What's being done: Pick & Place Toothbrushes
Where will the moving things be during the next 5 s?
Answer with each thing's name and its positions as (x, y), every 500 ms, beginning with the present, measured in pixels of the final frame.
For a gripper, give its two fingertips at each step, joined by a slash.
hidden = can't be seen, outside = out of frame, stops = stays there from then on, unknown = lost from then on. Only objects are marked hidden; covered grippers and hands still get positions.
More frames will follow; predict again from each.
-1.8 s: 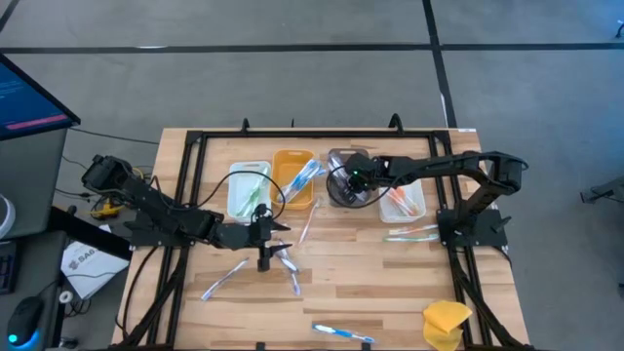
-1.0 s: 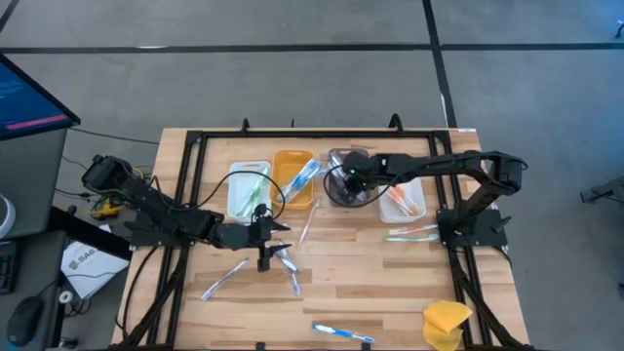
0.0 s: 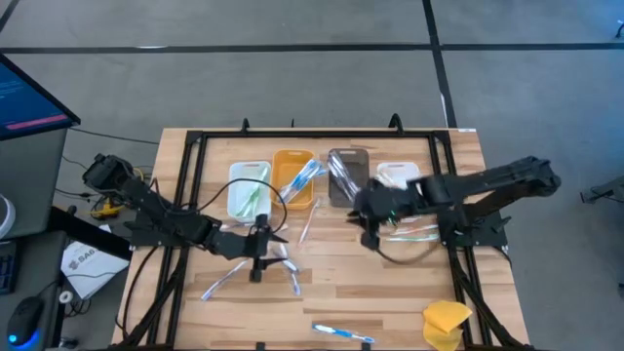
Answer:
robot's left gripper: (288, 243)/(287, 258) (286, 251)/(283, 266) (281, 254)/(278, 268) (280, 253)/(277, 268) (280, 253)/(277, 268) (280, 254)/(277, 268) (274, 257)/(270, 273) stops
robot's right gripper: (347, 219)/(348, 214) (357, 250)/(358, 244) (361, 244)/(362, 239) (356, 235)/(357, 230) (349, 233)/(350, 229) (319, 238)/(318, 234) (305, 233)/(303, 229) (305, 237)/(303, 233) (306, 234)/(304, 230) (304, 235)/(302, 231) (298, 236)/(298, 232)

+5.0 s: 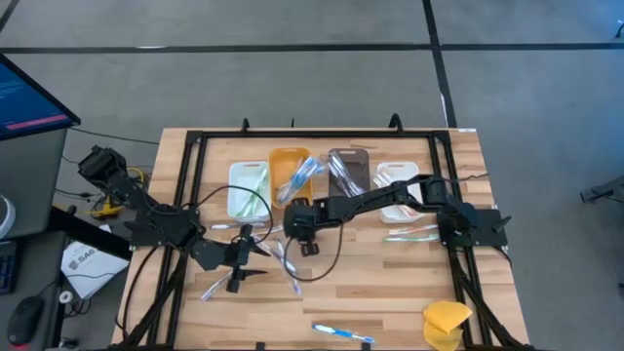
robot's right gripper: (298, 236)/(298, 232) (297, 235)/(296, 231) (297, 235)/(296, 231) (297, 234)/(297, 233) (297, 234)/(297, 234) (300, 236)/(300, 236) (306, 239)/(306, 239) (312, 247)/(312, 247) (314, 253)/(314, 253) (317, 247)/(317, 247) (323, 244)/(323, 244)

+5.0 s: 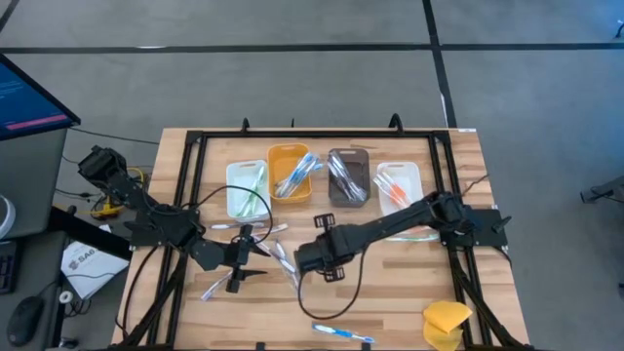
wrapped orange toothbrush: hidden (355, 227) hidden hidden hidden hidden hidden (405, 190) (402, 191) (397, 195) (398, 197)
robot's right gripper: (323, 244)/(323, 244) (338, 228)/(338, 228) (354, 220)/(354, 220) (383, 204)/(383, 204) (400, 189)/(400, 189) (403, 178)/(403, 178) (405, 174)/(405, 174) (410, 176)/(410, 176) (399, 173)/(399, 173) (394, 175)/(394, 175) (394, 178)/(394, 178)

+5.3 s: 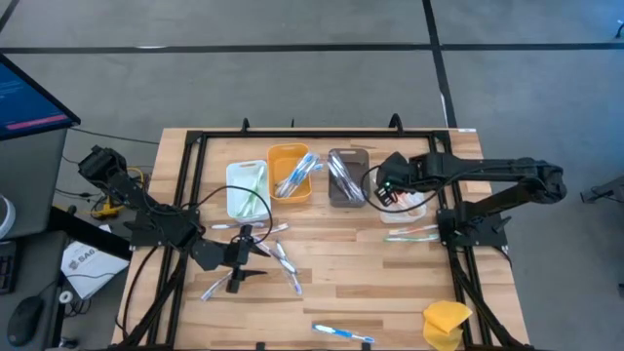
robot's right gripper: (394, 179)/(394, 179) (391, 178)/(391, 178) (399, 185)/(399, 185) (398, 183)/(398, 183) (394, 183)/(394, 183) (395, 186)/(395, 186) (396, 185)/(396, 185) (394, 185)/(396, 184) (391, 188)/(400, 182) (391, 190)/(400, 183) (383, 223)/(388, 213)

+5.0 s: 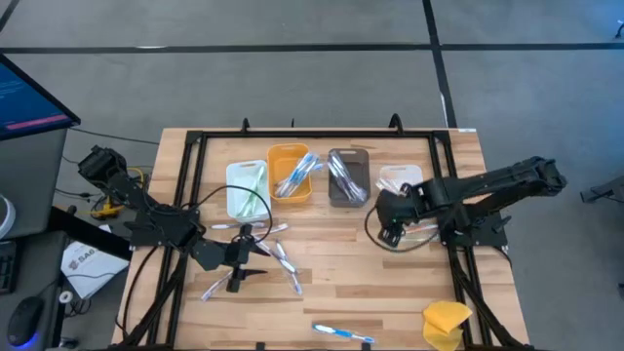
wrapped gray toothbrush: (277, 255) (277, 255) (277, 255) (277, 255) (275, 256) (278, 257) (282, 257) (287, 256) (292, 247) (296, 239) (297, 243)
wrapped purple toothbrush: (290, 268) (290, 268) (290, 268) (290, 268) (290, 268) (290, 264) (291, 259) stops
robot's left gripper: (270, 257)/(267, 272) (271, 258)/(267, 273) (275, 250)/(272, 264) (273, 247)/(271, 260) (270, 249)/(268, 258) (268, 256)/(268, 257) (269, 260)/(269, 261) (283, 256)/(283, 256) (287, 249)/(287, 249) (301, 239)/(301, 239) (302, 245)/(302, 246)
robot's right gripper: (383, 223)/(388, 213) (352, 260)/(351, 247) (349, 262)/(347, 249) (348, 259)/(346, 246) (348, 259)/(346, 246) (348, 259)/(346, 246) (348, 259)/(346, 246) (346, 259)/(343, 246) (337, 251)/(334, 232) (312, 250)/(311, 228) (301, 260)/(299, 238)

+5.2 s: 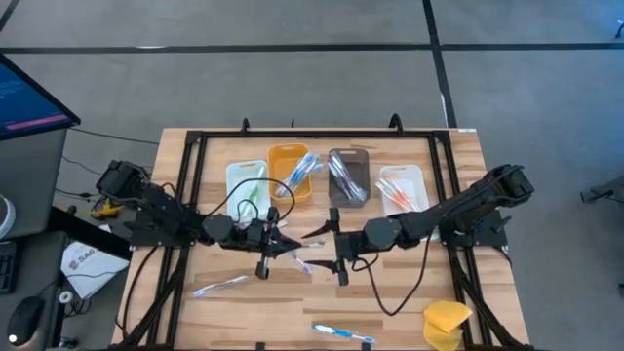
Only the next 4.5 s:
wrapped gray toothbrush: (297, 245) (296, 247) (297, 246) (328, 219) (352, 196) (348, 188) (344, 179) stops
robot's right gripper: (305, 263)/(302, 240) (303, 252)/(302, 245) (304, 250)/(304, 249) (322, 239)/(322, 237) (343, 195)/(344, 194) (346, 159)/(347, 158) (343, 168)/(344, 167) (340, 171)/(341, 170) (341, 172)/(343, 170) (342, 171)/(349, 164)

